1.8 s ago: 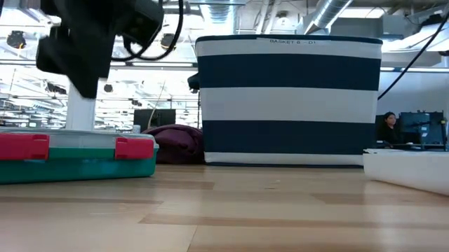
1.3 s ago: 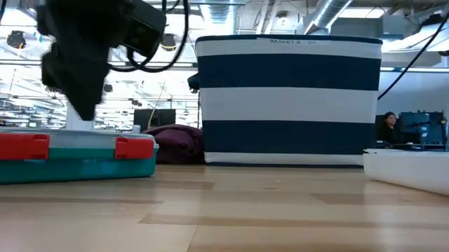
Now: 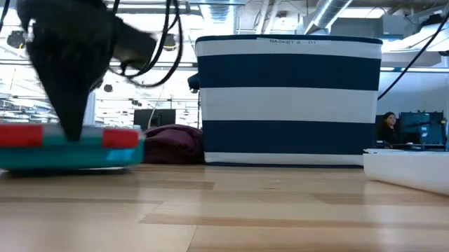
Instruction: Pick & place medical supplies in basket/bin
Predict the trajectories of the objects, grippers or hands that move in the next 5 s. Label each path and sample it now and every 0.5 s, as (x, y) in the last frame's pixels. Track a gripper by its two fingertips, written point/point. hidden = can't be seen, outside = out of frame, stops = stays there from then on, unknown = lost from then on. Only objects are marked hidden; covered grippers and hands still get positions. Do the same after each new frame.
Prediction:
robot's left gripper: (73, 139)/(73, 139) outside outside (263, 65)/(263, 65) (263, 119)/(268, 117) (273, 75)/(282, 67) (276, 3)/outside outside outside outside outside

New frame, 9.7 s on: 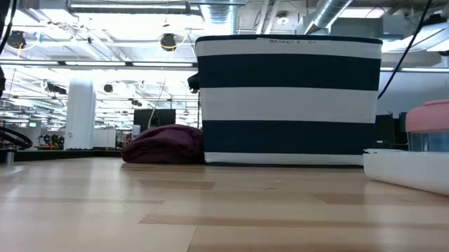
clear container with pink lid: (435, 133) (435, 133) (436, 133) (438, 132) (439, 132) (415, 45) hidden hidden hidden hidden hidden
robot's right gripper: outside outside outside outside outside outside outside (286, 70)/(288, 70) (278, 130)/(282, 129) (288, 88)/(294, 89) outside

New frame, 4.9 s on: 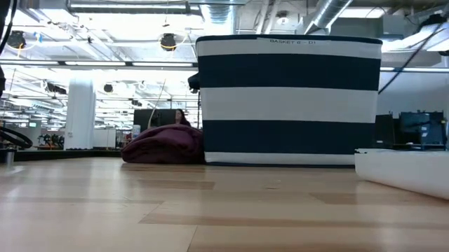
white plastic box with blue lid: (410, 172) (410, 172) (410, 172) (410, 172) (418, 172) stops
robot's left gripper: outside outside outside (428, 82)/(428, 82) (381, 150)/(381, 150) (340, 163)/(340, 163) (385, 89)/(385, 89) (379, 80)/(379, 80) (383, 78)/(383, 78) (381, 91)/(381, 91) (420, 85)/(420, 85)
robot's right gripper: outside/(313, 2) outside outside outside outside outside outside outside outside outside outside

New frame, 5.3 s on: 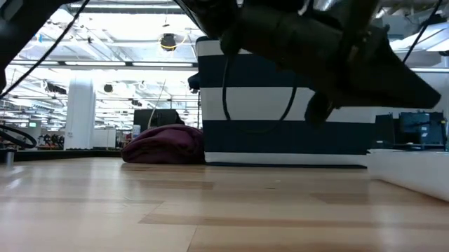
white plastic box with blue lid: (420, 173) (420, 173) (410, 179) (331, 181) (283, 178) (283, 178) (283, 178) (277, 179) (267, 180) (272, 180) (280, 179)
robot's left gripper: (436, 101)/(436, 101) (441, 134)/(441, 134) (390, 170)/(390, 170) (301, 146)/(301, 146) (256, 67)/(256, 67) (244, 148)/(244, 148) (256, 135)/(256, 135) (262, 147)/(262, 147) (259, 152)/(259, 152) (253, 122)/(253, 122) (257, 154)/(257, 154)
robot's right gripper: outside outside outside outside (380, 72)/(429, 125) (346, 88)/(394, 136) (332, 122)/(377, 158) (305, 173)/(357, 217) (302, 166)/(350, 210) (302, 165)/(349, 209) (298, 159)/(346, 205)

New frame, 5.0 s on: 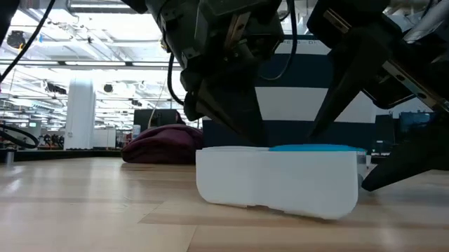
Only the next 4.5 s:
white plastic box with blue lid: (280, 179) (289, 147) (331, 138) (375, 140) hidden hidden hidden hidden hidden hidden
robot's left gripper: (257, 154)/(257, 154) (258, 158)/(258, 158) (260, 154)/(260, 154) (214, 39)/(214, 39) outside outside outside outside outside outside
robot's right gripper: (298, 159)/(346, 205) (291, 153)/(337, 199) (283, 160)/(314, 190) (270, 113)/(289, 139) outside (284, 35)/(291, 47) (255, 96)/(263, 107) (232, 86)/(239, 103) outside outside

